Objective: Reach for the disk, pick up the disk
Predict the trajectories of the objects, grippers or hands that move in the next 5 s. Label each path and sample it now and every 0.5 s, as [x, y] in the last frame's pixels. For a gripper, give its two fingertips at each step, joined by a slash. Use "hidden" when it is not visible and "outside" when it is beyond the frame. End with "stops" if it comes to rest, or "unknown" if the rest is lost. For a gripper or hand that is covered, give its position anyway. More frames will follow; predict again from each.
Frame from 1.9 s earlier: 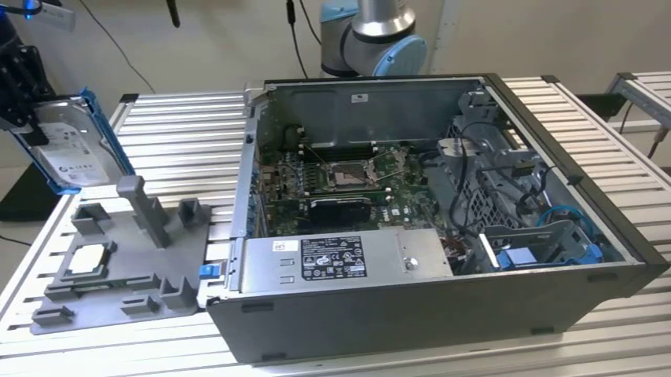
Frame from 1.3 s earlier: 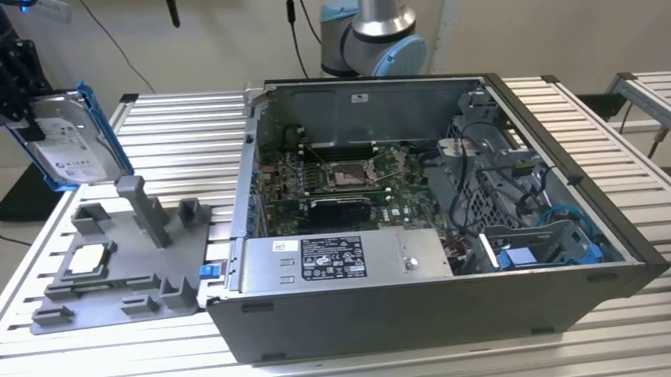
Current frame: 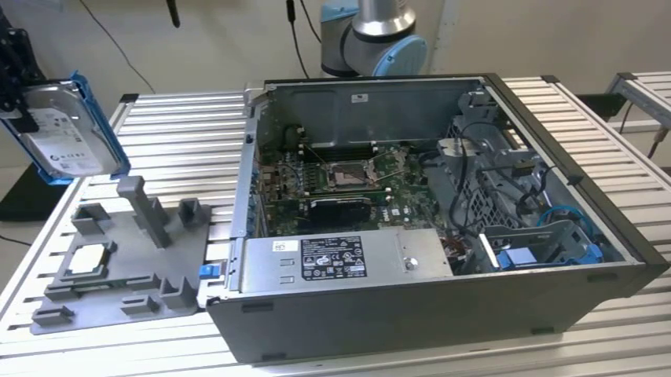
hard disk in blue caddy: [63, 129] [60, 124] [57, 120] [55, 116] [52, 113] [50, 110] [48, 107] [45, 102] [40, 95] [35, 88] [29, 80]
gripper: [33, 131]/[33, 131] [29, 126]/[29, 126] [26, 122]/[26, 122] [23, 118]/[23, 118] [20, 113]/[20, 113] [18, 111]/[18, 111] [17, 108]/[17, 108] [16, 106]/[16, 106] [10, 99]/[10, 99] [2, 89]/[2, 89] outside

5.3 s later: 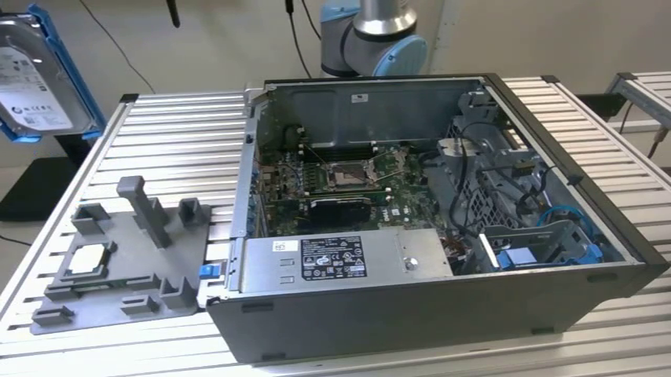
hard disk in blue caddy: [25, 74] [20, 65] [14, 56] [8, 47] [6, 39] [5, 31] [3, 23] [1, 15] [0, 9] [0, 5] [0, 2]

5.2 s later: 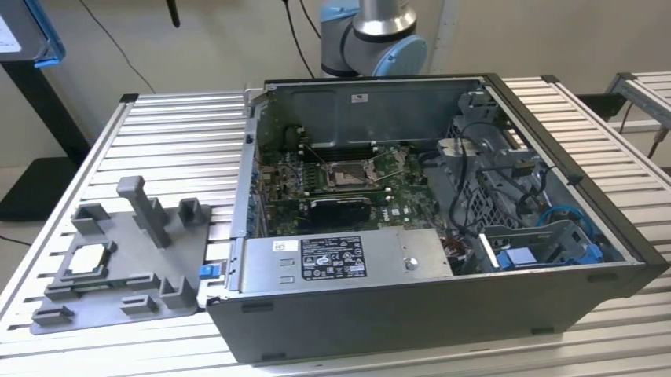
hard disk in blue caddy: [0, 0] [0, 0] [0, 0] [0, 0] [0, 0] [11, 0] [38, 0] [64, 3] [90, 7] [116, 11] [142, 14]

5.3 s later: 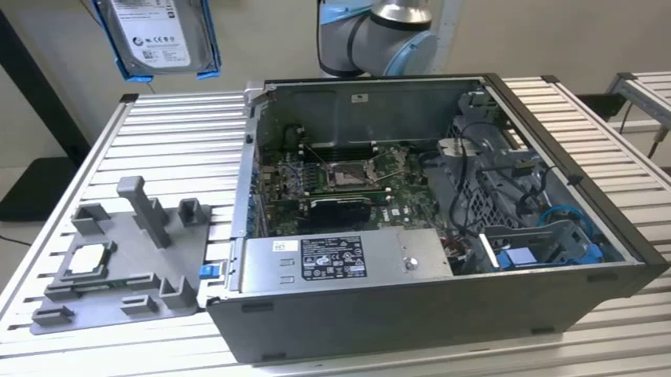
hard disk in blue caddy: [157, 17] [178, 21] [197, 23] [217, 26] [237, 29] [257, 31] [277, 32] [295, 32] [313, 32] [331, 31] [349, 31]
gripper: outside [141, 1]/[141, 1] [163, 5]/[163, 5] [184, 10]/[184, 10] [207, 13]/[207, 13] [230, 17]/[230, 17] [252, 20]/[252, 20] [272, 20]/[272, 20] [288, 19]/[288, 19] [308, 18]/[308, 18] [326, 18]/[326, 18]

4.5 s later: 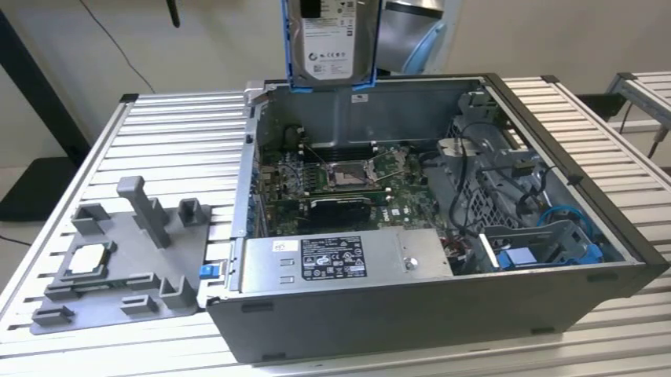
hard disk in blue caddy: [331, 31] [349, 31] [367, 30] [385, 29] [402, 28] [420, 27] [437, 26] [455, 26] [472, 25] [490, 25] [504, 24]
gripper: [308, 18]/[308, 18] [326, 18]/[326, 18] [345, 17]/[345, 17] [363, 17]/[363, 17] [381, 16]/[381, 16] [400, 15]/[400, 15] [419, 15]/[419, 15] [438, 14]/[438, 14] [457, 14]/[457, 14] [475, 14]/[475, 14] [492, 14]/[492, 14]

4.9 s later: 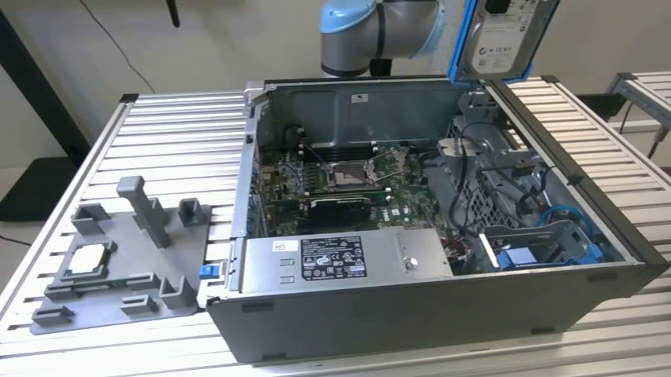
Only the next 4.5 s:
hard disk in blue caddy: [503, 24] [508, 24] [513, 23] [514, 23] [514, 23] [517, 25] [522, 30] [529, 36] [535, 41] [539, 46]
gripper: [489, 14]/[489, 14] [498, 14]/[498, 14] [499, 14]/[499, 14] [499, 14]/[499, 14] [499, 14]/[499, 14] [501, 16]/[501, 16] [506, 20]/[506, 20] [513, 26]/[513, 26] [515, 31]/[515, 31] [516, 36]/[516, 36]

